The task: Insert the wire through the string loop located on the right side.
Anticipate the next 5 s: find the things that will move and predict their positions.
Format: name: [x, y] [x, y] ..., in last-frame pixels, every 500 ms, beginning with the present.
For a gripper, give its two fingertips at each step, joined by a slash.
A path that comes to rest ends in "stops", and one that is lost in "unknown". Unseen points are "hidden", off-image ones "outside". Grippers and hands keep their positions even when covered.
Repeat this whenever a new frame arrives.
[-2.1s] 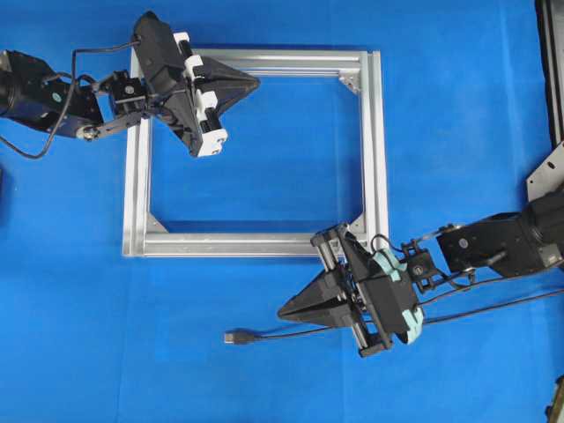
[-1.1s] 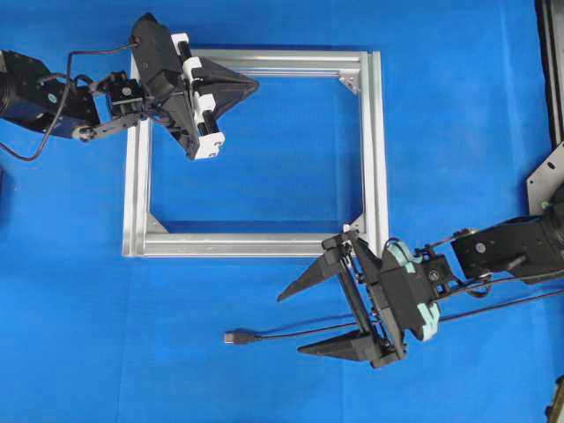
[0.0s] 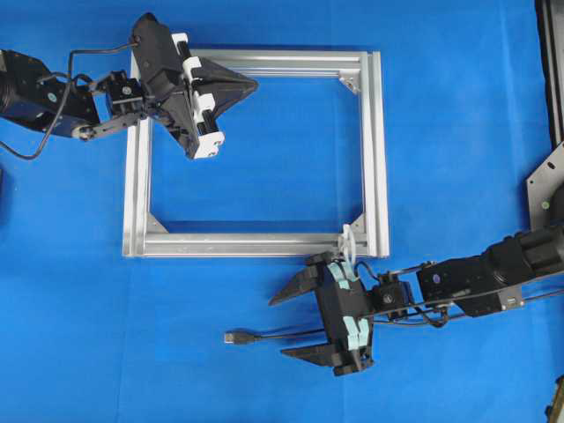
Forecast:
black wire with USB plug: [394, 324] [393, 320] [392, 317] [391, 317] [392, 316] [392, 315] [392, 315] [414, 299] [451, 277] [459, 267] [461, 249]
robot's right gripper: [280, 354]/[271, 304] [274, 330]/[273, 329] [273, 331]/[273, 329] [277, 332]/[277, 330] [277, 330]/[277, 328] [276, 328]/[276, 326] [276, 327]/[276, 325] [318, 313]/[318, 311] [398, 289]/[398, 288] [421, 278]/[421, 277] [415, 245]/[414, 243]

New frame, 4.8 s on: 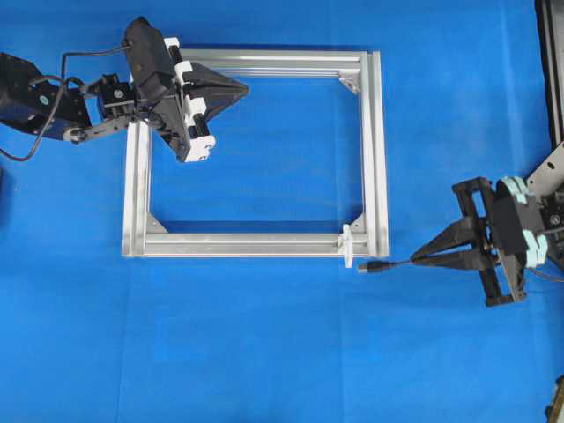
black wire with USB plug: [461, 257] [461, 238] [461, 238] [461, 238] [461, 238] [449, 242] [439, 247] stops
robot's left gripper: [245, 93]/[246, 96] [245, 93]/[246, 96] [245, 92]/[246, 96] [245, 92]/[246, 96] [245, 93]/[246, 97] [246, 94]/[247, 97] [245, 94]/[247, 98] [246, 96]/[247, 99] [255, 164]/[256, 168] [247, 257]/[246, 261] [250, 257]/[249, 261]
robot's right gripper: [417, 261]/[416, 259] [414, 240]/[413, 238] [413, 240]/[413, 238] [413, 240]/[413, 238] [412, 239]/[412, 237] [385, 243]/[385, 241] [360, 246]/[360, 244] stops

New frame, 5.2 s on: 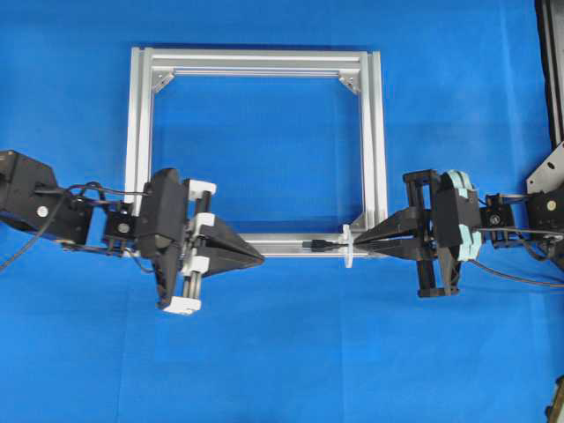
black wire with USB plug: [435, 249] [435, 249] [435, 249] [435, 249] [435, 249] [435, 249] [435, 249] [435, 249] [435, 249] [435, 249] [420, 255]
robot's left gripper: [257, 259]/[257, 263] [319, 249]/[318, 253] [324, 245]/[323, 259] [324, 223]/[321, 283] [324, 223]/[321, 283] [324, 224]/[323, 281] [324, 224]/[323, 280] [324, 224]/[323, 280] [323, 245]/[323, 259] stops
robot's right gripper: [359, 246]/[359, 244] [359, 246]/[359, 244] [359, 246]/[359, 244] [359, 246]/[359, 244] [359, 246]/[359, 244] [359, 246]/[359, 244] [359, 246]/[359, 244] [359, 246]/[359, 244] [359, 246]/[359, 244] [360, 247]/[360, 245] [362, 276]/[358, 218]

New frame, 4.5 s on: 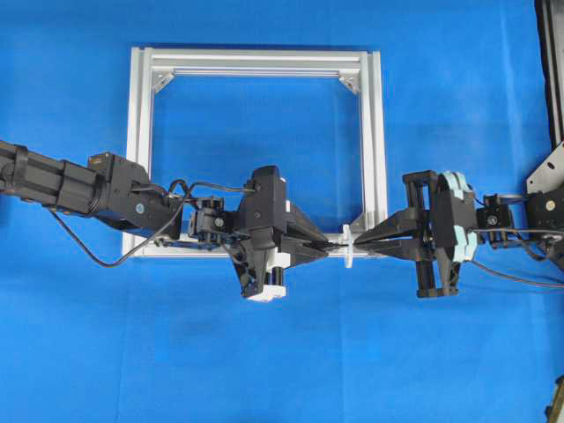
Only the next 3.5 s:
black wire with USB plug: [435, 249] [420, 255] [405, 261] [366, 260] [352, 258] stops
robot's left gripper: [323, 244]/[323, 258] [323, 244]/[323, 258] [277, 241]/[276, 255] [170, 224]/[168, 238] [131, 220]/[129, 234] [135, 200]/[126, 256] [140, 200]/[130, 255] [140, 193]/[130, 251]
robot's right gripper: [360, 247]/[360, 245] [362, 276]/[358, 218] [362, 276]/[358, 219] [361, 276]/[357, 219] [360, 277]/[356, 219] [359, 277]/[355, 219] [361, 277]/[356, 218] [373, 261]/[368, 200]

